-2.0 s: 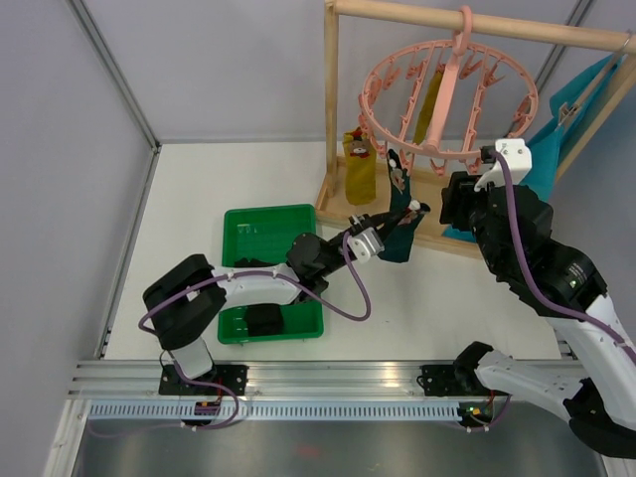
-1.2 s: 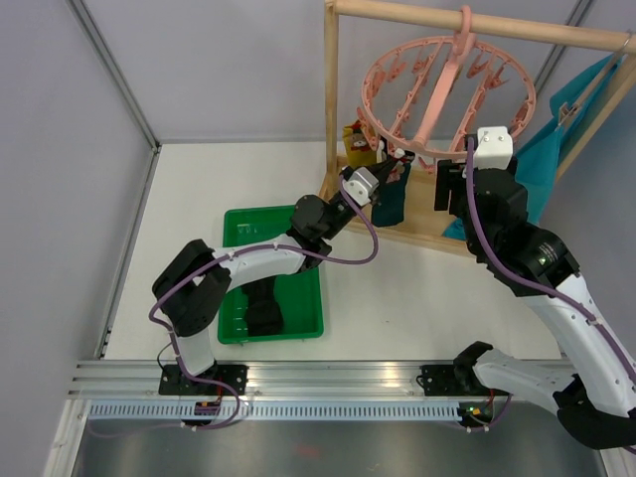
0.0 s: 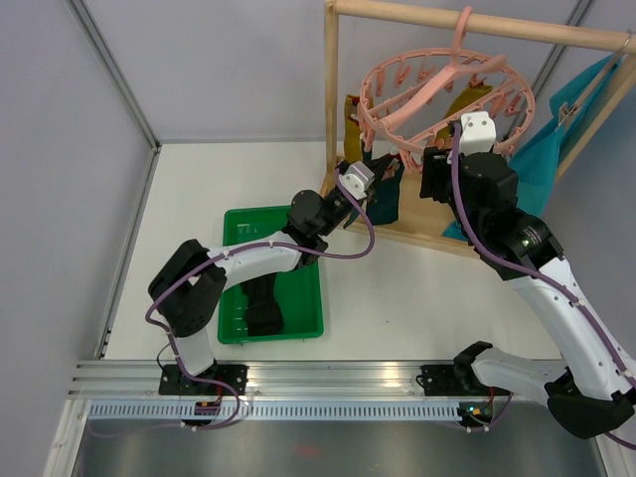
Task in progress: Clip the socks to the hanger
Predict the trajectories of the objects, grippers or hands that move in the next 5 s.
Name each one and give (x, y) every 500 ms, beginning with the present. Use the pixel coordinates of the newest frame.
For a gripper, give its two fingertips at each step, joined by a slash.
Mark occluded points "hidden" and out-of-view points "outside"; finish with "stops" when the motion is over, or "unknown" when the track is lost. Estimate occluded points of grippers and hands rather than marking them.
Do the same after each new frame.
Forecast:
dark teal Christmas sock: (385, 193) (385, 193) (385, 193) (384, 192) (384, 192) (383, 192) (381, 192) (377, 188) (374, 184) stops
mustard yellow sock: (462, 112) (464, 114) (466, 115) (466, 116) (465, 117) (462, 115) (460, 114) (464, 113) (471, 114) (475, 114) (476, 112)
robot's left gripper: (393, 154)/(393, 154) (393, 154)/(393, 154) (393, 154)/(393, 154) (393, 153)/(393, 153) (393, 153)/(393, 153) (393, 154)/(393, 154) (387, 150)/(387, 150) (382, 146)/(382, 146) (379, 144)/(379, 144) stops
robot's right gripper: (426, 167)/(459, 163) (421, 171)/(449, 167) (418, 169)/(443, 166) (430, 175)/(457, 172) (437, 178)/(466, 175) (434, 176)/(467, 172) (434, 174)/(468, 169) (436, 174)/(472, 168) (435, 171)/(472, 165) (428, 172)/(465, 164) (426, 171)/(461, 163)

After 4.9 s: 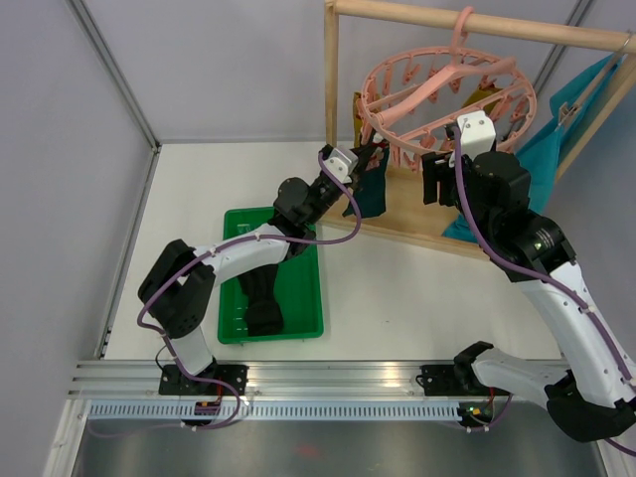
mustard yellow sock: (477, 113) (475, 111) (476, 109) (474, 110) (471, 113) (475, 116) (465, 120) (467, 124) (464, 120) stops
robot's right gripper: (426, 172)/(462, 163) (424, 169)/(456, 161) (425, 166)/(448, 160) (422, 167)/(453, 159) (422, 170)/(453, 162) (428, 171)/(461, 164) (427, 178)/(461, 171) (425, 183)/(459, 176) (426, 175)/(461, 169) (431, 164)/(467, 158) (435, 158)/(459, 154)

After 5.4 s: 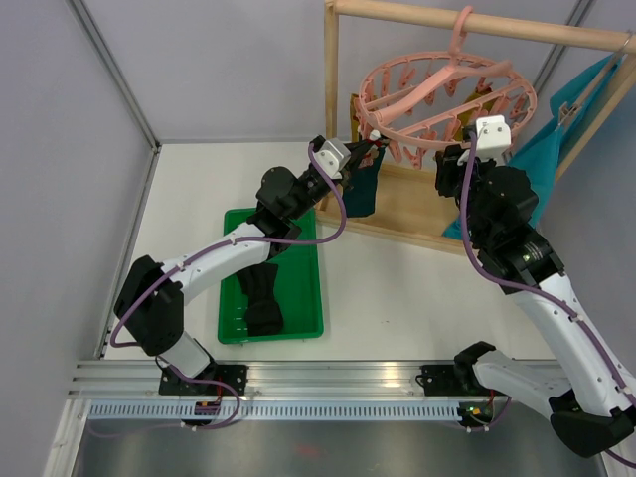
dark teal Christmas sock: (362, 180) (354, 203) (376, 230) (398, 212) (401, 207) (401, 205) (402, 208) (405, 205) stops
robot's left gripper: (372, 140)/(372, 140) (366, 168)/(366, 168) (396, 208)/(396, 208) (412, 187)/(412, 187) (411, 174)/(411, 174) (410, 174)/(410, 174) (410, 179)/(410, 179) (413, 173)/(413, 173) (416, 172)/(416, 172) (417, 170)/(417, 170) (415, 167)/(418, 169)
robot's right gripper: (440, 152)/(453, 150) (436, 153)/(448, 152) (429, 154)/(441, 153) (426, 153)/(437, 152) (426, 153)/(438, 152) (427, 153)/(439, 152) (427, 153)/(439, 152) (427, 153)/(439, 152) (427, 153)/(439, 152) (427, 153)/(439, 152) (417, 156)/(450, 153)

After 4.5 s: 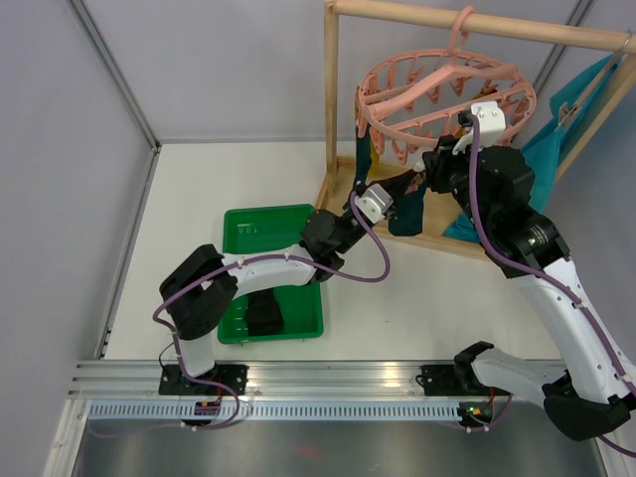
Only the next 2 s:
dark teal Christmas sock: (408, 203) (407, 204) (443, 210) (426, 206) (426, 200)
mustard yellow sock: (368, 134) (360, 137) (363, 140) (359, 135) (353, 131)
mustard yellow sock: (470, 121) (468, 116) (474, 117) (464, 114) (458, 109)
robot's left gripper: (417, 170)/(417, 170) (415, 167)/(418, 169) (394, 178)/(407, 191) (331, 189)/(351, 204) (275, 216)/(296, 227)
robot's right gripper: (427, 153)/(439, 152) (417, 156)/(450, 153) (418, 160)/(462, 156) (423, 182)/(465, 176) (412, 216)/(448, 207)

